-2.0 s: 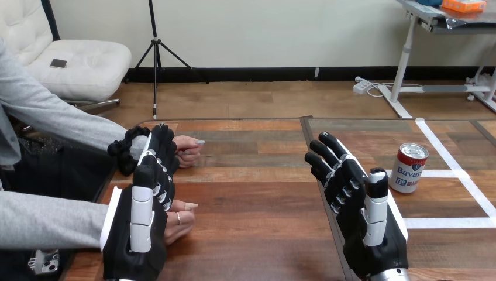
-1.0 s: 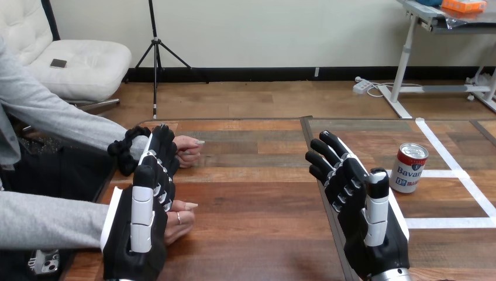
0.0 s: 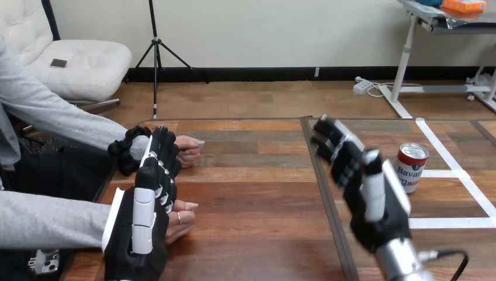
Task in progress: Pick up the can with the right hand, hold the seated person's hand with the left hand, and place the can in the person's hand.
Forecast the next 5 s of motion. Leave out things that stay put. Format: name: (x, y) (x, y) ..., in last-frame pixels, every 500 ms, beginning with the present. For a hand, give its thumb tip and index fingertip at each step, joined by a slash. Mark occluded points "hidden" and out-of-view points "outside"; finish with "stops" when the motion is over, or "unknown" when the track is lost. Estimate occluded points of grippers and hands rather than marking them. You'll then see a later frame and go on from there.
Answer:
right robot hand: (371, 152)/(321, 119) (385, 128)/(339, 95) (397, 107)/(357, 75) (403, 95)/(371, 66) (407, 79)/(382, 54) (411, 61)/(390, 42) (415, 53)/(399, 44) (420, 46)/(409, 45) (424, 41)/(420, 50) (428, 45)/(433, 65) (430, 52)/(445, 72)

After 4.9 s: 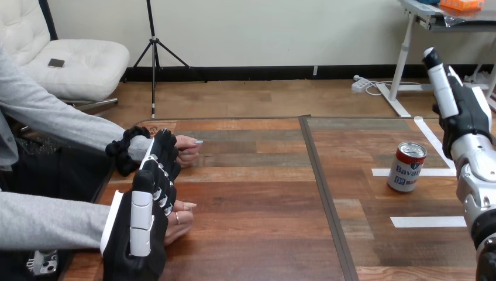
left robot hand: (144, 172)/(164, 130) (143, 172)/(164, 130) (142, 172)/(164, 130) (141, 173)/(165, 130) (141, 173)/(165, 130) (141, 173)/(165, 130) (140, 173)/(165, 130) (139, 172)/(164, 130) (138, 165)/(164, 124) (136, 161)/(163, 119) (134, 158)/(160, 116)
right robot hand: (429, 50)/(443, 70) (434, 58)/(449, 78) (436, 61)/(452, 82) (437, 65)/(455, 86) (431, 75)/(451, 96) (418, 92)/(439, 109) (411, 99)/(430, 116) (407, 102)/(427, 117) (405, 103)/(425, 116) (403, 105)/(425, 117) (401, 106)/(425, 118)

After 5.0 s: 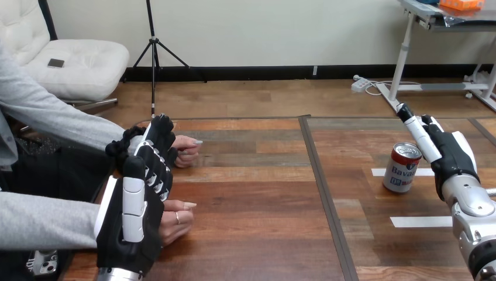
red and white Bavaria can: (402, 168) (402, 168) (394, 169) (394, 169) (393, 170) stops
right robot hand: (401, 106)/(425, 118) (393, 112)/(419, 119) (384, 118)/(417, 119) (378, 126)/(417, 119) (376, 129)/(417, 119) (374, 132)/(416, 119) (371, 135)/(416, 120) (370, 143)/(415, 127) (369, 150)/(414, 134) (367, 156)/(414, 139) (366, 161)/(413, 144)

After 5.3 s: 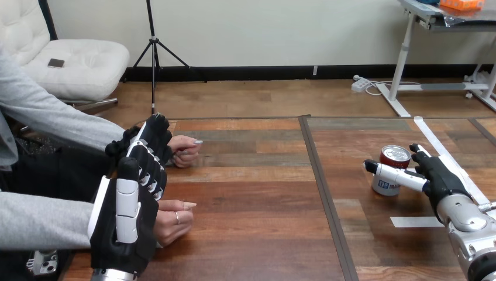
red and white Bavaria can: (391, 171) (391, 171) (391, 171) (391, 171) (391, 171) (391, 171) (391, 171) (391, 171) (391, 171) (380, 173) (379, 174)
right robot hand: (366, 165)/(412, 147) (365, 170)/(414, 147) (368, 176)/(416, 146) (370, 177)/(413, 147) (372, 177)/(408, 149) (373, 182)/(406, 154) (372, 181)/(406, 155) (371, 181)/(407, 155) (370, 180)/(408, 155) (367, 184)/(405, 158) (366, 184)/(404, 158)

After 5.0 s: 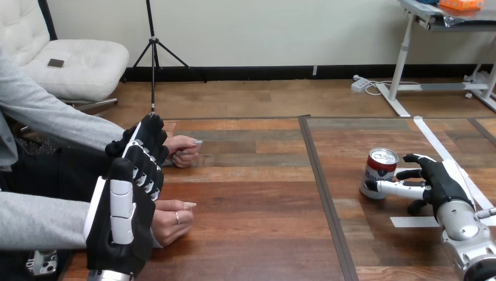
red and white Bavaria can: (379, 174) (379, 174) (374, 176) (371, 178) (370, 178) (370, 178) (370, 178) (370, 178) (370, 179) (368, 180) (366, 181)
right robot hand: (366, 184)/(404, 158) (362, 179)/(398, 154) (356, 170)/(396, 146) (353, 164)/(399, 140) (351, 164)/(397, 139) (350, 167)/(391, 141) (349, 168)/(386, 141) (347, 169)/(382, 141) (346, 171)/(376, 143) (344, 175)/(371, 147) (342, 181)/(367, 151)

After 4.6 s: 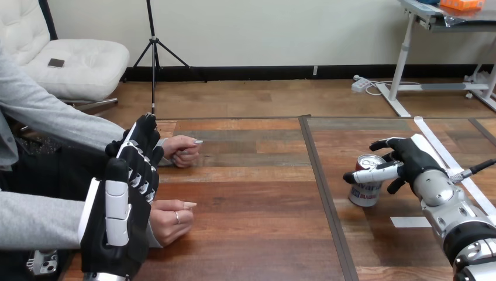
right robot hand: (344, 177)/(370, 147) (342, 182)/(367, 151) (342, 184)/(363, 153) (341, 184)/(358, 156) (341, 183)/(358, 157) (342, 181)/(359, 158) (341, 178)/(359, 158) (341, 178)/(359, 159) (341, 179)/(358, 159) (339, 180)/(355, 159) (337, 181)/(353, 159)

